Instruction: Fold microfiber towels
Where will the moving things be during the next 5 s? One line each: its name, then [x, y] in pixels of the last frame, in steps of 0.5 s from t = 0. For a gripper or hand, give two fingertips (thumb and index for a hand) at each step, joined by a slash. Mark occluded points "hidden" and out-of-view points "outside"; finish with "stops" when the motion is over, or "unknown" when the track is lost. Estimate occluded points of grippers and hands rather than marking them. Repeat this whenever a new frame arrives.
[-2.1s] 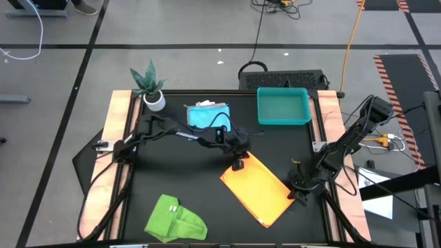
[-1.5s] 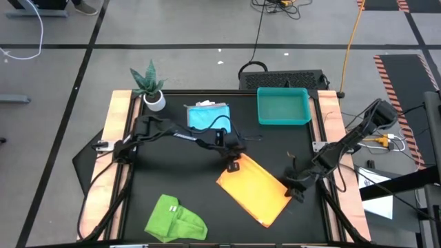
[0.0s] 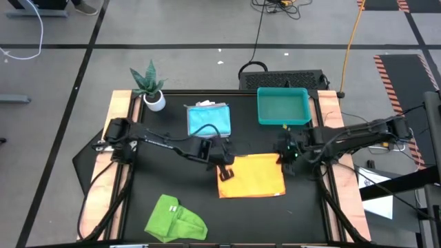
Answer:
left gripper: [225, 180]/[228, 178] [222, 191]/[224, 190] [218, 203]/[221, 202] [216, 208]/[219, 207] [215, 212]/[218, 211] [217, 216]/[220, 215] [223, 217]/[225, 216] [217, 204]/[222, 203] [202, 190]/[213, 190] [192, 185]/[215, 182] [195, 184]/[221, 178]
right gripper: [277, 164]/[278, 161] [278, 176]/[279, 173] [280, 187]/[281, 185] [281, 192]/[282, 189] [281, 193]/[283, 190] [280, 190]/[281, 187] [280, 179]/[281, 176] [277, 171]/[279, 168] [260, 190]/[263, 182] [246, 203]/[252, 192] [244, 203]/[251, 193]

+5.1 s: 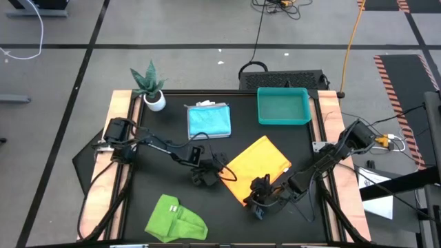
orange microfiber towel: [254, 171] [254, 171] [254, 172] [254, 173] [254, 175] [243, 182] [236, 200] [241, 203] stops
left gripper: [195, 183]/[222, 177] [195, 185]/[220, 176] [196, 185]/[220, 176] [196, 186]/[220, 177] [196, 187]/[220, 178] [186, 194]/[209, 187] [180, 214]/[203, 203] [201, 202]/[216, 196] [214, 192]/[223, 188] [217, 183]/[225, 180] [214, 192]/[221, 191]
right gripper: [244, 203]/[251, 193] [243, 204]/[248, 197] [244, 200]/[247, 197] [241, 204]/[244, 201] [241, 207]/[244, 205] [237, 216]/[240, 213] [241, 229]/[243, 226] [256, 216]/[260, 212] [260, 206]/[263, 202] [262, 202]/[264, 199] [261, 200]/[263, 197]
human hand: outside outside [19, 245]/[12, 238] [140, 238]/[137, 230] outside outside outside outside outside outside outside

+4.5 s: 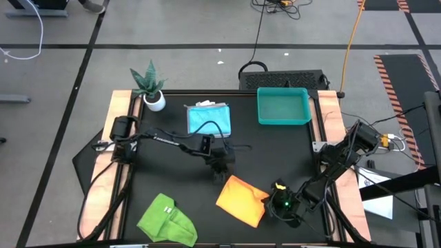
orange microfiber towel: [243, 201] [243, 200] [242, 199] [242, 198] [242, 198] [242, 198] [242, 197] [243, 196] [243, 193] [243, 191] [243, 189]
left gripper: [217, 183]/[225, 180] [214, 192]/[221, 191] [211, 202]/[217, 201] [210, 208]/[215, 208] [215, 200]/[220, 200] [220, 192]/[225, 191] [223, 191]/[227, 190] [221, 195]/[224, 194] [221, 190]/[225, 190] stops
right gripper: [262, 202]/[264, 199] [261, 200]/[263, 197] [261, 197]/[263, 195] [261, 195]/[263, 193] [262, 194]/[264, 191] [263, 193]/[265, 190] [262, 190]/[264, 187] [262, 188]/[264, 186] [264, 189]/[265, 186] [264, 186]/[265, 183] [264, 184]/[265, 181]

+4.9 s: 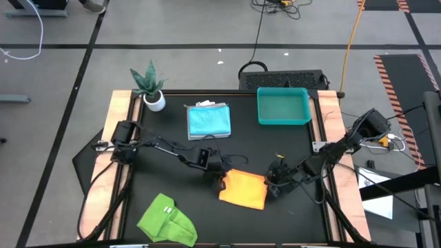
left gripper: [218, 192]/[221, 191] [219, 192]/[222, 191] [219, 192]/[223, 190] [223, 189]/[227, 188] [224, 185]/[227, 184] [225, 183]/[228, 182] [225, 185]/[229, 183] [221, 191]/[225, 190] [217, 198]/[220, 196] [216, 196]/[221, 193] [214, 194]/[221, 189]
right gripper: [264, 184]/[265, 181] [263, 182]/[265, 179] [263, 180]/[264, 178] [258, 184]/[260, 181] [257, 198]/[259, 195] [258, 201]/[260, 198] [260, 195]/[262, 193] [261, 187]/[263, 184] [262, 178]/[264, 175] [267, 188]/[270, 183] [273, 198]/[276, 190]

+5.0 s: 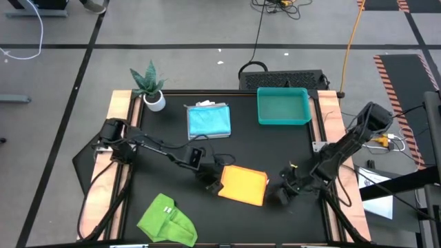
orange microfiber towel: [243, 185] [243, 185] [243, 185] [243, 185] [242, 185] [242, 185] [242, 184] [242, 181] [240, 170] [227, 146] [214, 123]
left gripper: [214, 194]/[221, 189] [221, 194]/[227, 187] [225, 194]/[231, 186] [225, 193]/[231, 186] [226, 192]/[231, 184] [226, 189]/[231, 182] [227, 187]/[231, 183] [229, 187]/[231, 184] [226, 180]/[229, 177] [216, 157]/[219, 153] [205, 132]/[208, 130]
right gripper: [273, 198]/[276, 190] [267, 199]/[269, 192] [262, 197]/[264, 191] [259, 193]/[263, 187] [259, 191]/[263, 186] [257, 187]/[261, 183] [256, 183]/[258, 180] [256, 179]/[257, 177] [253, 168]/[254, 166] [240, 144]/[240, 142] [227, 120]/[227, 118]

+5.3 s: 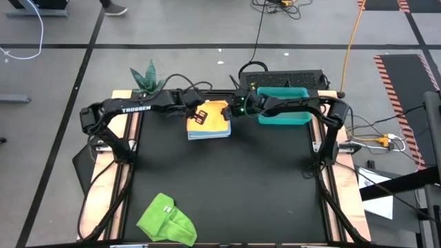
left gripper: [201, 123]/[203, 121] [198, 124]/[202, 120] [196, 125]/[201, 119] [195, 127]/[201, 121] [198, 135]/[203, 130] [197, 129]/[202, 124] [196, 122]/[201, 117] [179, 156]/[186, 153] [162, 189]/[170, 189] [148, 216]/[158, 218] [150, 212]/[159, 217]
right gripper: [221, 114]/[222, 111] [221, 114]/[222, 110] [221, 112]/[221, 108] [221, 110]/[222, 105] [221, 113]/[221, 108] [222, 121]/[222, 117] [223, 129]/[223, 125] [229, 151]/[231, 147] [236, 173]/[239, 169] [242, 192]/[245, 188] [245, 197]/[249, 194]

